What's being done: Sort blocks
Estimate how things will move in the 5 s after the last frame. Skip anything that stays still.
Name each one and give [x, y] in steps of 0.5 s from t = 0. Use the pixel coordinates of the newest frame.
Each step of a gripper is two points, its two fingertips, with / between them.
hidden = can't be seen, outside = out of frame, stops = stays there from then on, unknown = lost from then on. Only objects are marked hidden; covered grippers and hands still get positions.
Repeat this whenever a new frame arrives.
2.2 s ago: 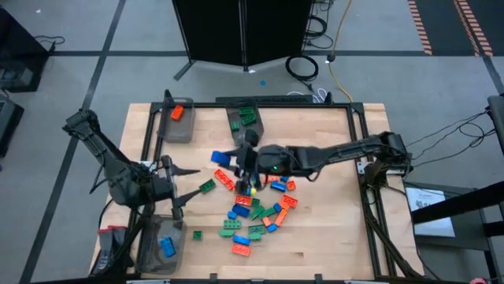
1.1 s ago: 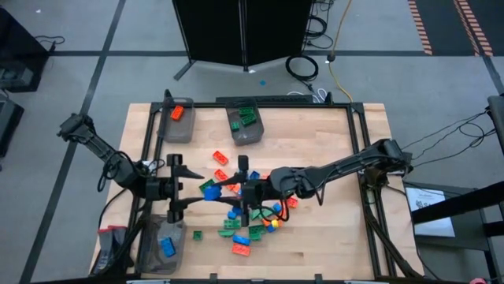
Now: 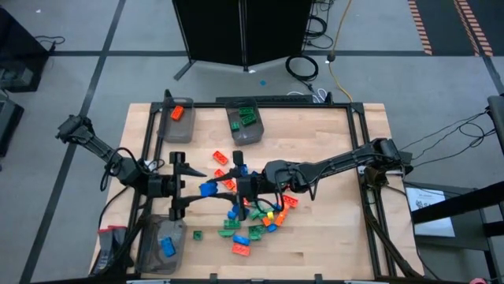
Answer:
dark blue brick: [209, 189] [210, 186] [211, 184] [213, 182] [196, 199] [179, 215] [161, 232] hidden hidden hidden [163, 231]
robot's left gripper: [206, 177]/[206, 197] [206, 183]/[206, 196] [207, 185]/[207, 192] [210, 178]/[211, 185] [204, 198]/[203, 204] [172, 230]/[171, 234] [160, 226]/[160, 235] [173, 224]/[173, 237] [185, 218]/[183, 232] [185, 217]/[184, 231] [190, 207]/[190, 223]
robot's right gripper: [208, 192]/[207, 183] [208, 191]/[207, 182] [208, 191]/[207, 182] [214, 197]/[214, 176] [245, 203]/[244, 183] [248, 204]/[247, 184] [252, 205]/[251, 186] [268, 194]/[270, 178] [274, 196]/[277, 181] [278, 194]/[281, 182] [279, 188]/[279, 184]

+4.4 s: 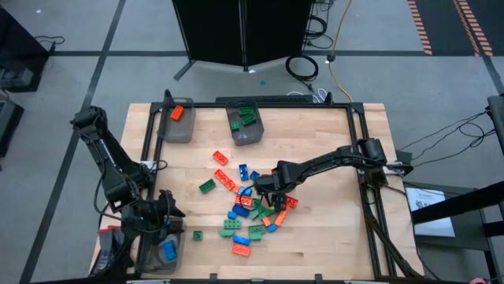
blue brick: hidden hidden hidden [224, 190] [220, 199] [218, 208] [214, 201] [211, 197] [208, 193] [207, 189] [210, 186]
robot's left gripper: [185, 217]/[184, 231] [188, 212]/[187, 227] [192, 184]/[196, 200] [185, 169]/[193, 183] [192, 209]/[190, 230] [202, 199]/[201, 219] [209, 189]/[208, 209] [213, 183]/[212, 204] [214, 179]/[215, 199] [215, 185]/[215, 194] [216, 179]/[216, 186]
robot's right gripper: [278, 195]/[281, 182] [280, 188]/[280, 184] [248, 182]/[248, 178] [219, 194]/[219, 189] [220, 199]/[219, 194] [215, 209]/[214, 204] [211, 199]/[210, 193] [209, 197]/[208, 191] [207, 191]/[206, 186] [207, 188]/[206, 183] [211, 188]/[210, 179]

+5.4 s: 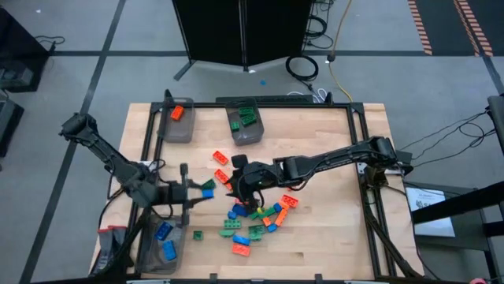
blue brick: [207, 193] [180, 228] [160, 233] [164, 230] stops
small blue brick: hidden hidden hidden hidden [284, 177] hidden hidden hidden [203, 200] [202, 197] [199, 193]
robot's left gripper: [214, 190]/[214, 196] [186, 228]/[185, 233] [164, 233]/[163, 239] [166, 228]/[163, 242] [171, 225]/[170, 238] [173, 223]/[172, 236] [177, 219]/[176, 232] [187, 200]/[188, 215] [186, 187]/[190, 203] [193, 192]/[195, 211] [197, 190]/[202, 203]
robot's right gripper: [226, 193]/[224, 184] [234, 194]/[232, 185] [237, 199]/[235, 190] [265, 188]/[265, 177] [277, 179]/[279, 168] [286, 180]/[288, 172] [281, 175]/[281, 172] [217, 198]/[216, 193] [204, 203]/[203, 199] [201, 198]/[200, 194] [197, 195]/[196, 190]

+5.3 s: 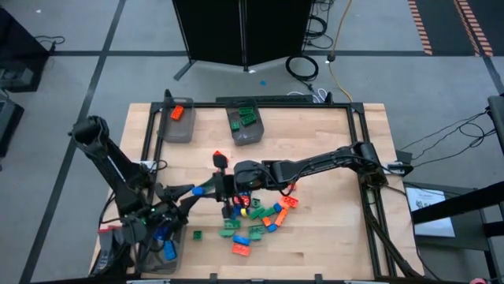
small blue brick: [198, 191] [199, 187] [201, 184] [203, 187] [204, 188] [209, 190] [220, 207] [209, 224] stops
dark green brick: [207, 186] [207, 186] [207, 186] hidden hidden hidden [202, 178] [199, 172] stops
robot's left gripper: [195, 187]/[201, 195] [195, 185]/[201, 194] [198, 187]/[203, 195] [204, 189]/[207, 194] [206, 188]/[208, 193] [205, 188]/[208, 192] [204, 186]/[207, 191] [210, 198]/[211, 207] [209, 209]/[208, 219] [199, 199]/[199, 210] [188, 195]/[187, 206]
robot's right gripper: [197, 193]/[197, 188] [201, 195]/[200, 190] [200, 190]/[200, 185] [202, 193]/[201, 189] [203, 195]/[202, 191] [206, 202]/[203, 188] [220, 199]/[218, 188] [244, 210]/[243, 199] [246, 219]/[244, 208] [216, 227]/[212, 214] [203, 224]/[200, 212]

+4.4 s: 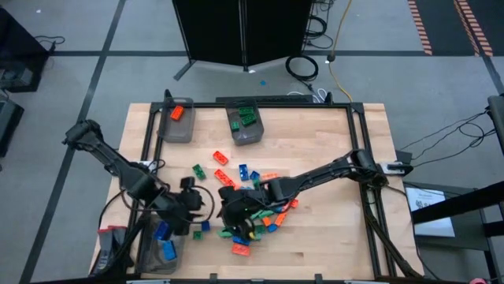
small blue brick: [206, 226] [206, 226] [206, 226] [206, 226] [206, 226] [206, 226] [206, 226] [206, 226] [206, 226] hidden [197, 197]
small green brick: [197, 235] [197, 235] [197, 235] [197, 235] [197, 235] [197, 235] [197, 235] [197, 235] [197, 235] hidden [192, 218]
green brick: [226, 233] hidden hidden [226, 233] hidden hidden hidden [213, 240] hidden hidden hidden
green brick: hidden hidden [232, 226] [232, 226] hidden hidden hidden hidden [222, 200] [222, 200] hidden
red-orange brick: hidden hidden hidden hidden [243, 200] hidden hidden hidden [249, 187] [249, 187] hidden
blue brick: [241, 240] [241, 240] [241, 240] [241, 240] [241, 240] hidden hidden hidden [244, 201] hidden [244, 201]
red-orange brick: [241, 249] [241, 249] [241, 249] [241, 249] [241, 249] hidden hidden hidden [236, 209] hidden [236, 209]
blue brick: [245, 191] [245, 191] [245, 191] [245, 191] [245, 190] [246, 188] [248, 186] [250, 184] [256, 181] [256, 181] hidden
robot's left gripper: [204, 204]/[203, 214] [188, 195]/[187, 206] [188, 192]/[187, 203] [188, 190]/[188, 201] [189, 191]/[188, 202] [192, 195]/[192, 205] stops
robot's right gripper: [221, 230]/[216, 217] [203, 225]/[200, 213] [207, 232]/[204, 220] [215, 229]/[213, 219] [216, 239]/[215, 238] [232, 269]/[232, 269] [228, 247]/[228, 247] [223, 214]/[223, 214] [198, 250]/[198, 250] [199, 233]/[199, 233] [203, 208]/[203, 208]

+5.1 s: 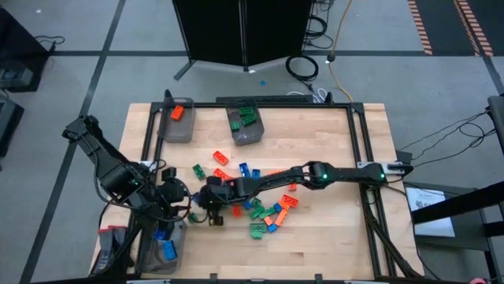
robot's left gripper: [191, 196]/[191, 207] [188, 187]/[188, 198] [178, 159]/[183, 168] [189, 161]/[194, 175] [191, 170]/[198, 182] [194, 184]/[200, 196] [193, 187]/[199, 200] [195, 191]/[198, 202] [196, 192]/[198, 197] [190, 197]/[191, 204] [166, 222]/[168, 229]
robot's right gripper: [206, 204]/[206, 204] [205, 204]/[204, 201] [231, 206]/[228, 194] [280, 196]/[278, 182] [301, 197]/[300, 181] [300, 203]/[300, 187] [300, 203]/[300, 187] [300, 203]/[300, 187] [300, 202]/[300, 187] [299, 201]/[300, 186] [296, 199]/[296, 184]

